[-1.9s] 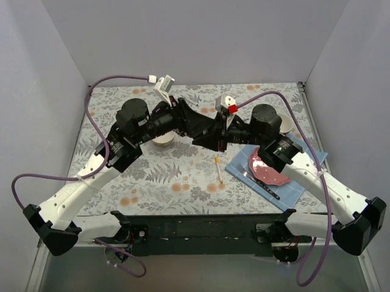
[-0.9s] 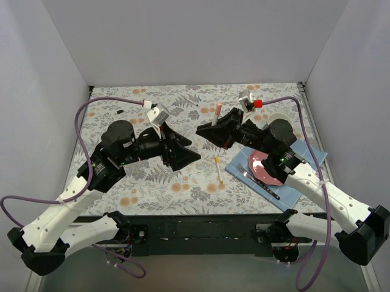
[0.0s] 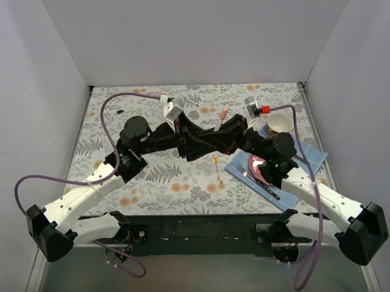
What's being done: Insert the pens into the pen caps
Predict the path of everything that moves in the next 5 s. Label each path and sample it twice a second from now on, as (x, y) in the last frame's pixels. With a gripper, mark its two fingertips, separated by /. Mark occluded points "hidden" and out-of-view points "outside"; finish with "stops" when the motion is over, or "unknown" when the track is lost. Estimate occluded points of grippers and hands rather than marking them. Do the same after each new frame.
pen with orange cap: (218, 125) (219, 125) (221, 122) (220, 122) (220, 124) (218, 126) (214, 129) (211, 132) (210, 135) (209, 137) (207, 139)
robot's left gripper: (213, 136)/(217, 147) (215, 139)/(218, 148) (210, 142)/(215, 157) (214, 142)/(217, 152) (216, 143)/(216, 146) (214, 149)/(214, 151) (209, 149)/(210, 151) (209, 150)/(210, 153) (215, 145)/(216, 147) (214, 149)/(215, 151) (216, 144)/(217, 151)

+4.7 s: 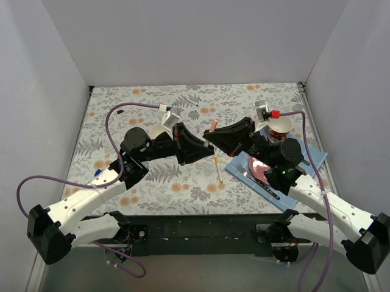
pen with orange cap: (208, 137) (207, 141) (203, 146) (203, 150) (204, 151) (206, 156) (208, 159) (205, 161) (199, 161) (196, 158) (194, 154)
robot's left gripper: (214, 149)/(215, 152) (217, 146)/(218, 148) (213, 151)/(213, 153) (213, 157)/(213, 160) (213, 156)/(214, 159) (214, 162)/(215, 165) (216, 165)/(216, 167) (211, 166)/(212, 168) (207, 167)/(207, 169) (201, 165)/(201, 167) (201, 157)/(201, 159)
robot's right gripper: (204, 132)/(204, 132) (202, 135)/(202, 134) (204, 137)/(208, 124) (195, 129)/(198, 119) (195, 128)/(195, 127) (198, 137)/(198, 136) (198, 137)/(198, 136) (196, 141)/(197, 140) (193, 141)/(193, 140) (192, 145)/(193, 144) (192, 134)/(192, 134)

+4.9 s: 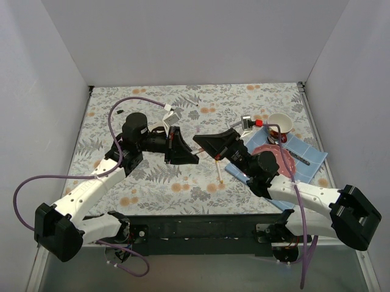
pen with orange cap: (194, 153) (195, 157) (185, 159) (193, 165) (212, 166) (218, 166) stops
thin white pen: (230, 133) hidden (230, 133) (230, 133) (230, 133) (230, 133) (230, 133) (229, 132) (224, 135) (216, 141) (212, 147)
robot's left gripper: (200, 159)/(200, 161) (205, 159)/(206, 161) (194, 160)/(195, 161) (194, 168)/(196, 168) (189, 167)/(199, 165) (172, 132)/(193, 136) (158, 136)/(181, 139) (154, 135)/(177, 136) (163, 141)/(184, 140) (189, 144)/(206, 140) (200, 138)/(213, 135)
robot's right gripper: (192, 139)/(192, 138) (182, 129)/(183, 129) (207, 130)/(217, 131) (224, 137)/(238, 137) (230, 134)/(242, 133) (232, 132)/(241, 131) (228, 130)/(235, 129) (229, 133)/(232, 132) (228, 139)/(228, 139) (219, 145)/(219, 145) (210, 146)/(210, 146)

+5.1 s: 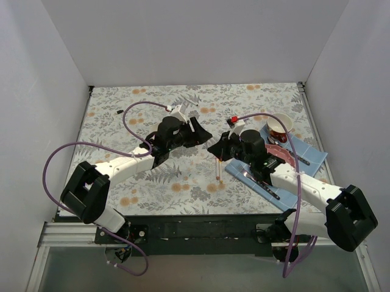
thin white pen: (211, 149) (207, 151) (204, 152) (205, 156) (207, 159) (208, 161) (208, 161) (208, 160) stops
robot's left gripper: (202, 137)/(211, 135) (209, 140)/(210, 139) (204, 141)/(209, 140) (150, 123)/(165, 108) (97, 139)/(115, 143) (101, 165)/(113, 169) (97, 164)/(109, 168) (94, 166)/(107, 170) (96, 168)/(108, 171) (105, 170)/(112, 170) (92, 143)/(98, 137)
robot's right gripper: (209, 148)/(209, 148) (202, 152)/(208, 150) (200, 151)/(200, 151) (204, 156)/(204, 156) (206, 159)/(206, 159) (205, 160)/(205, 160) (206, 162)/(206, 162) (208, 162)/(208, 162) (205, 162)/(205, 162) stops

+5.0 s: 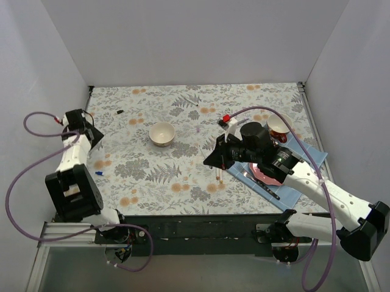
blue pen cap: (99, 173) (99, 173) hidden hidden hidden hidden hidden (169, 177) stops
thin white pen: (205, 159) (206, 157) (207, 157) (209, 157) (223, 147) (237, 144) (241, 144) (241, 147) (239, 150) stops
robot's left gripper: (93, 145)/(99, 139) (101, 168)/(103, 160) (98, 177)/(99, 168) (112, 166)/(113, 165) (161, 151)/(163, 152) (167, 172)/(167, 174) (168, 143)/(179, 161) (157, 148)/(172, 137) (167, 176)/(177, 167) (163, 183)/(173, 175) (162, 183)/(173, 174)
robot's right gripper: (205, 161)/(205, 161) (206, 159)/(206, 159) (206, 159)/(206, 159) (208, 160)/(208, 160) (224, 149)/(224, 149) (233, 148)/(233, 148) (238, 147)/(238, 147) (237, 150)/(237, 150) (236, 153)/(236, 153) stops

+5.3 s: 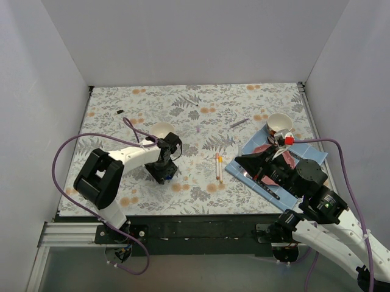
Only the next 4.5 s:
blue pen cap: (169, 177) (167, 178) (168, 178) (188, 140) (192, 140) (192, 142) (192, 144) stops
thin white pen: (239, 153) (239, 153) (230, 164) (206, 168) (200, 162) (198, 160) (197, 159) (194, 160) stops
robot's left gripper: (162, 183)/(170, 176) (162, 180)/(167, 176) (164, 177)/(166, 176) (186, 134)/(188, 132) (191, 136)/(193, 135) (192, 141)/(193, 140) (190, 141)/(192, 140) (188, 140)/(190, 139) stops
robot's right gripper: (236, 157)/(236, 157) (236, 158)/(236, 158) (228, 166)/(228, 166) (205, 172)/(205, 172) (198, 165)/(198, 165) (196, 163)/(196, 163) (195, 161)/(195, 161) (193, 163)/(193, 163) stops

